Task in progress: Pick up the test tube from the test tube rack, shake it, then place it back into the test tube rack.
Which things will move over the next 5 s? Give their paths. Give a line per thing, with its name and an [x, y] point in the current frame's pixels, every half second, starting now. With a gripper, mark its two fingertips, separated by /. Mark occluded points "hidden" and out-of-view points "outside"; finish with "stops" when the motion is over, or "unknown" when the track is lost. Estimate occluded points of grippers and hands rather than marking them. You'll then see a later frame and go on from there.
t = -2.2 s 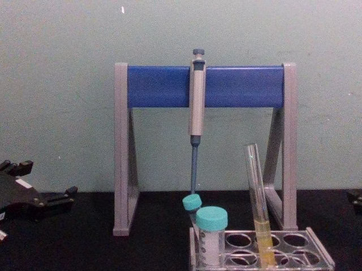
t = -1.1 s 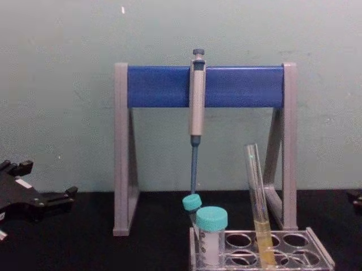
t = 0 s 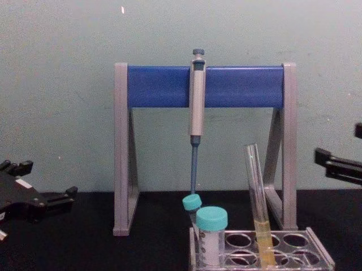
glass test tube with yellow liquid: [260, 212] [260, 212] [260, 212] [260, 212] [260, 212] [260, 212] [261, 212] [263, 209] [267, 175] [273, 139] [280, 115]
robot's right gripper: [317, 154]/[356, 128] [268, 161]/[303, 135] [242, 179]/[277, 158] [236, 186]/[271, 167] [236, 187]/[270, 168] [240, 184]/[265, 170] [250, 179]/[259, 175] [251, 179]/[259, 175] [257, 145]/[266, 141] [281, 68]/[290, 67] [291, 50]/[301, 47]

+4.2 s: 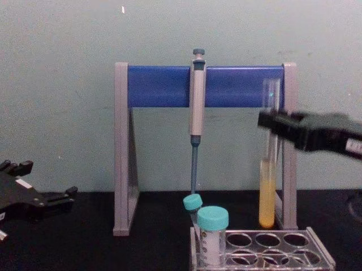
glass test tube with yellow liquid: [269, 154] [276, 130] [283, 106] [289, 91] [296, 113] [310, 123] [300, 108] [277, 105] [286, 113] [311, 121] [297, 122]
robot's right gripper: [264, 115]/[273, 112] [290, 51]/[299, 49] [290, 51]/[300, 48] [286, 50]/[295, 47] [279, 58]/[287, 55] [313, 91]/[320, 86] [297, 75]/[306, 70] [271, 64]/[279, 62] [300, 80]/[304, 79] [325, 96]/[331, 91] [288, 82]/[296, 78]

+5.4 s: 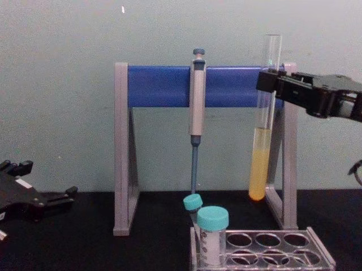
glass test tube with yellow liquid: [265, 117] [304, 133] [334, 142] [302, 123] [278, 110] [284, 120] [290, 130] [290, 138] [283, 151] [275, 173] [271, 191]
robot's right gripper: [261, 79]/[268, 76] [306, 110]/[310, 106] [325, 109]/[332, 103] [292, 85]/[300, 81] [277, 74]/[284, 72] [295, 94]/[300, 90] [290, 98]/[295, 94] [288, 97]/[295, 93] [279, 117]/[286, 113] [270, 140]/[277, 136] [264, 159]/[271, 154]

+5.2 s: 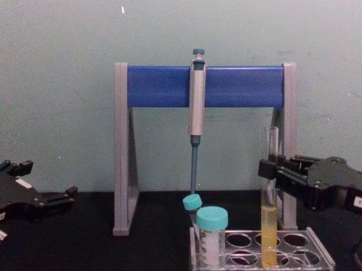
glass test tube with yellow liquid: [269, 198] [266, 208] [266, 212] [266, 213] [265, 213] [260, 213] stops
robot's right gripper: [262, 165]/[269, 160] [258, 177]/[265, 171] [257, 183]/[264, 177] [258, 185]/[264, 179] [258, 185]/[265, 180] [257, 189]/[265, 181] [249, 193]/[270, 175] [246, 195]/[274, 172] [275, 133]/[312, 116] [323, 164]/outside [331, 204]/outside

